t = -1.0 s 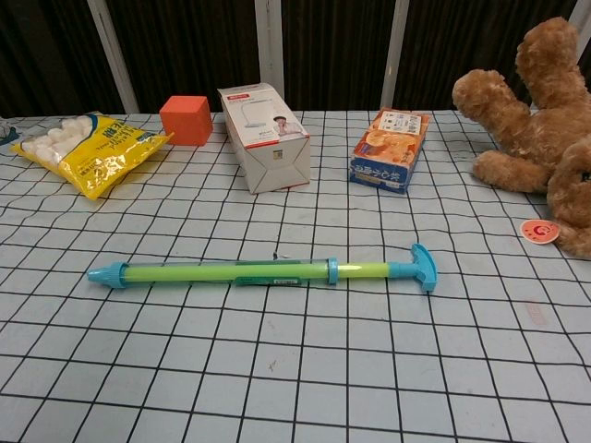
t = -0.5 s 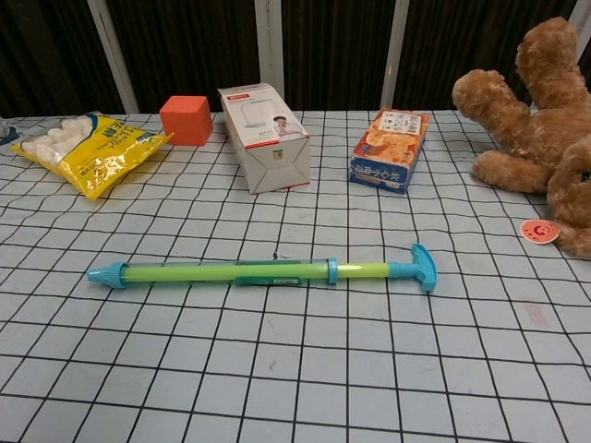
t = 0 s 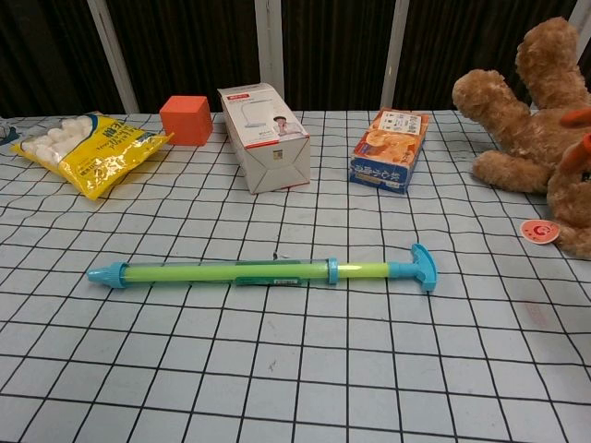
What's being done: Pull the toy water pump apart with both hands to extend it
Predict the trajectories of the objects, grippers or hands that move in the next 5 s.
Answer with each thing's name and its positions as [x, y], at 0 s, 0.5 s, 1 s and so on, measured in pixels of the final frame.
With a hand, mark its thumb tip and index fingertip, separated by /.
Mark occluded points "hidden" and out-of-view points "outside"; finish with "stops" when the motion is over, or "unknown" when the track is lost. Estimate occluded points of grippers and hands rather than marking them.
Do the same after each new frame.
green and blue toy water pump: [263, 272] [263, 272] [263, 272] [263, 272] [262, 274] [284, 260] [336, 254] [346, 253] [349, 256] stops
left robot hand: outside outside outside outside outside outside outside [20, 244]/[65, 171] [127, 262]/[156, 212] [179, 272]/[199, 239] [198, 276]/[214, 252]
right robot hand: [589, 226]/[562, 170] [417, 290]/[392, 234] [399, 289]/[389, 255] [400, 287]/[395, 261] [399, 283]/[398, 265] [418, 267]/[418, 249] [469, 264]/[469, 246] [482, 260]/[481, 243] [485, 266]/[484, 249] stops

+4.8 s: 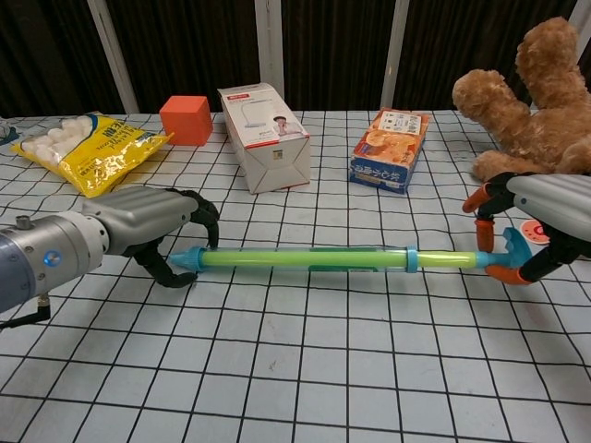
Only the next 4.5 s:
green and blue toy water pump: [351, 259] [352, 261] [350, 258] [335, 253] [320, 248] [310, 237] [312, 225] [318, 221] [327, 246] [330, 263]
left robot hand: [195, 276]/[213, 249] [203, 276]/[214, 256] [200, 272]/[210, 254] [167, 269]/[177, 253] [129, 266]/[140, 251] [87, 253]/[100, 239] [66, 240]/[80, 226] [59, 238]/[73, 225] [60, 274]/[97, 222] [38, 282]/[88, 190]
right robot hand: [487, 269]/[486, 252] [489, 271]/[487, 254] [489, 268]/[488, 251] [497, 260]/[496, 244] [507, 253]/[506, 237] [531, 245]/[531, 228] [557, 235]/[557, 217] [574, 227]/[574, 209] [588, 245]/[575, 195] outside

